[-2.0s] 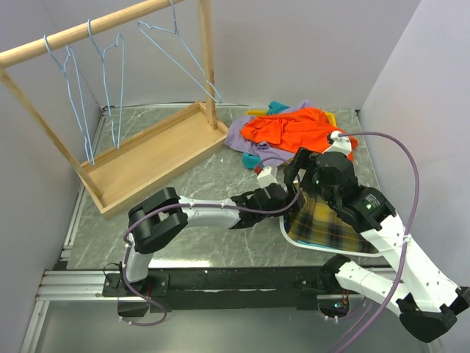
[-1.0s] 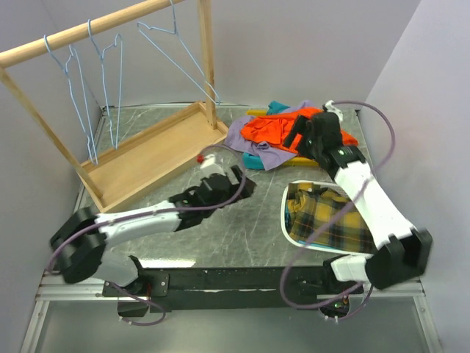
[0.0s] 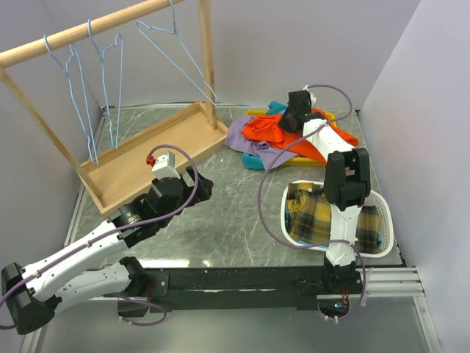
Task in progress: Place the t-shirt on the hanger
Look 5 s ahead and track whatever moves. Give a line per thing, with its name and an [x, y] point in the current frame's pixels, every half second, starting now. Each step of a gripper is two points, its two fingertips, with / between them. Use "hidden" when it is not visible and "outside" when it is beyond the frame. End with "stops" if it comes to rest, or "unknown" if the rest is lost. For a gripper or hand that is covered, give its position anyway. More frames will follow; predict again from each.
orange t-shirt: [297, 133] [308, 110] [285, 110] [253, 149] [248, 174] [252, 170] [253, 171] [253, 173] [244, 174] [223, 180] [215, 200]
robot's left gripper: [188, 189]/[211, 182] [185, 178]/[208, 172] [180, 169]/[203, 164] [181, 173]/[203, 168] [207, 195]/[224, 191] [213, 195]/[228, 188] [214, 191]/[226, 183] [231, 190]/[237, 186] [202, 174]/[202, 174] [179, 146]/[179, 146] [184, 166]/[184, 166]
robot's right gripper: [282, 127]/[282, 127] [300, 73]/[300, 73] [295, 56]/[295, 56] [274, 78]/[274, 78] [260, 106]/[260, 106] [265, 105]/[265, 105] [268, 110]/[268, 110] [271, 112]/[271, 112] [282, 123]/[282, 123] [270, 174]/[280, 179] [219, 194]/[237, 191]

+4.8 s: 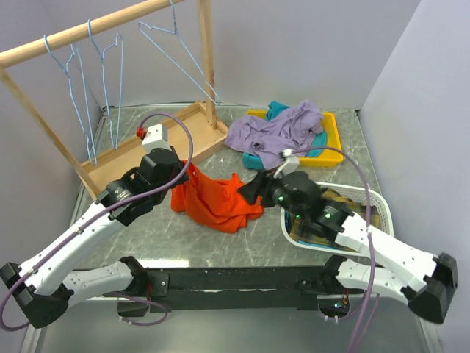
orange t-shirt: [215, 200] [215, 201] [212, 190] [206, 168] [218, 197] [220, 203] stops
robot's left gripper: [184, 165]/[184, 165] [184, 166]/[184, 166] [180, 167]/[180, 167] [141, 116]/[141, 116] [188, 176]/[188, 176] [188, 176]/[203, 174] [153, 124]/[176, 117] [183, 82]/[207, 74] [189, 73]/[207, 67] [186, 74]/[194, 72] [169, 69]/[180, 67]
robot's right gripper: [239, 188]/[254, 188] [202, 197]/[221, 193] [214, 192]/[214, 192] [241, 101]/[241, 101] [252, 167]/[252, 167] [246, 179]/[254, 179] [245, 169]/[263, 170] [248, 172]/[267, 173] [252, 173]/[271, 174] stops

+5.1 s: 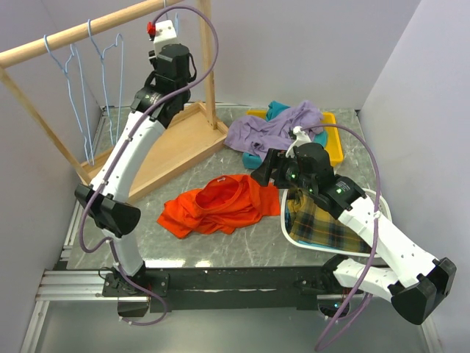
light blue wire hanger: [170, 54] [167, 54] [164, 55] [162, 63] [169, 118] [172, 173] [182, 208] [187, 211] [193, 207] [199, 207] [203, 206]
robot's left gripper: [168, 70]/[179, 67] [166, 70]/[171, 69] [170, 68]/[170, 68] [167, 69]/[167, 69] [170, 131]/[170, 131] [165, 193]/[165, 193] [172, 225]/[172, 225] [178, 225]/[178, 225] [183, 223]/[183, 223] [190, 221]/[190, 221] [194, 221]/[194, 221]
robot's right gripper: [252, 174]/[271, 175] [252, 174]/[271, 175] [252, 174]/[271, 175] [252, 174]/[271, 174] [248, 189]/[264, 186] [232, 186]/[245, 185] [237, 172]/[250, 172] [238, 173]/[251, 172] [239, 174]/[252, 173] [237, 176]/[249, 174] [240, 174]/[243, 174]

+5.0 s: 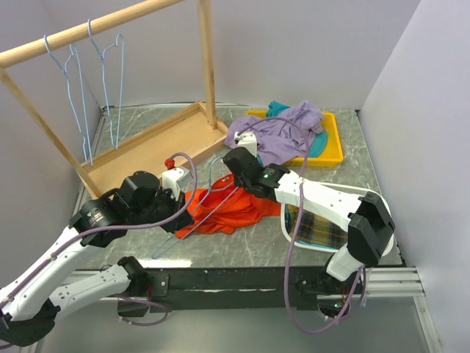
orange t-shirt: [220, 205] [222, 204] [220, 199] [221, 185] [221, 184] [223, 184] [225, 185] stops
light blue wire hanger: [203, 206] [206, 200] [207, 194] [203, 184] [201, 182] [203, 181] [215, 181] [226, 180] [231, 177] [236, 179] [244, 181]
robot's left gripper: [194, 221]/[194, 221] [200, 213]/[200, 213] [202, 208]/[202, 208] [198, 203]/[198, 203] [197, 202]/[197, 202] [197, 201]/[197, 201] [212, 196]/[212, 196] [220, 198]/[220, 198] [226, 195]/[226, 195] [231, 196]/[231, 196] [240, 195]/[242, 197]
robot's right gripper: [240, 174]/[243, 174] [229, 165]/[229, 165] [220, 168]/[220, 168] [240, 183]/[259, 181] [243, 170]/[258, 173] [261, 132]/[261, 132] [258, 122]/[275, 128] [258, 144]/[275, 154] [248, 132]/[260, 141] [253, 156]/[259, 161] [255, 159]/[255, 159]

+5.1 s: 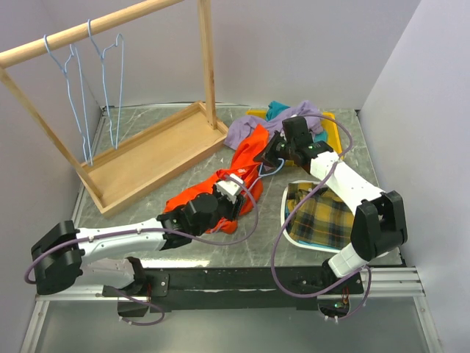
orange t-shirt: [228, 186] [229, 187] [231, 181] [231, 180] [236, 177] [241, 183] [238, 187] [235, 184] [228, 180] [223, 186] [224, 188]
light blue wire hanger: [246, 182] [248, 184] [255, 180] [255, 180] [252, 169] [246, 164] [243, 166] [238, 160] [228, 146] [227, 149] [229, 153]
robot's left gripper: [237, 191]/[246, 199] [203, 184]/[221, 184] [207, 183]/[219, 181] [212, 179]/[224, 177] [214, 182]/[214, 182] [209, 191]/[209, 191] [205, 200]/[205, 200] [198, 192]/[198, 192] [213, 168]/[213, 168] [202, 159]/[215, 157] [187, 168]/[204, 172]
robot's right gripper: [255, 160]/[255, 160] [257, 159]/[257, 159] [264, 150]/[264, 150] [265, 152]/[265, 152] [268, 143]/[268, 143] [274, 139]/[274, 139] [276, 139]/[276, 139] [275, 136]/[275, 136] [253, 120]/[253, 120] [247, 131]/[247, 132] [249, 135]/[249, 136]

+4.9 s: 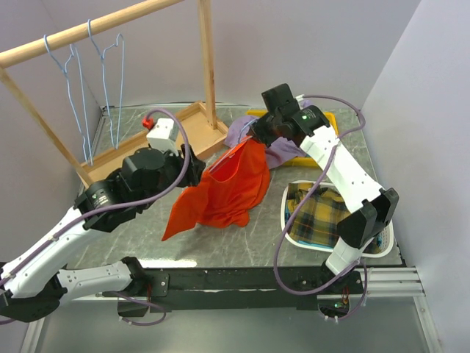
orange t-shirt: [223, 188] [225, 188] [225, 188] [228, 181] [216, 180] [203, 166] [200, 160] [194, 162] [192, 164] [187, 171] [182, 179]
light blue wire hanger: [229, 153] [229, 153] [228, 154] [220, 146] [205, 137] [201, 106] [200, 95] [193, 97] [190, 103] [183, 113] [174, 121]
robot's left gripper: [187, 161]/[205, 163] [191, 185]/[207, 191] [204, 183]/[209, 186] [206, 184]/[206, 184] [193, 180]/[193, 180] [174, 140]/[174, 140] [178, 146]/[179, 146] [173, 146]/[173, 146] [171, 150]/[171, 150] [168, 159]/[168, 159] [159, 162]/[159, 162]
robot's right gripper: [249, 135]/[249, 136] [243, 139]/[243, 139] [241, 139]/[241, 139] [233, 127]/[247, 141] [254, 122]/[274, 131] [250, 164]/[269, 165] [227, 205]/[244, 197] [226, 224]/[242, 214] [213, 226]/[232, 215] [213, 221]/[218, 218] [225, 211]/[225, 211]

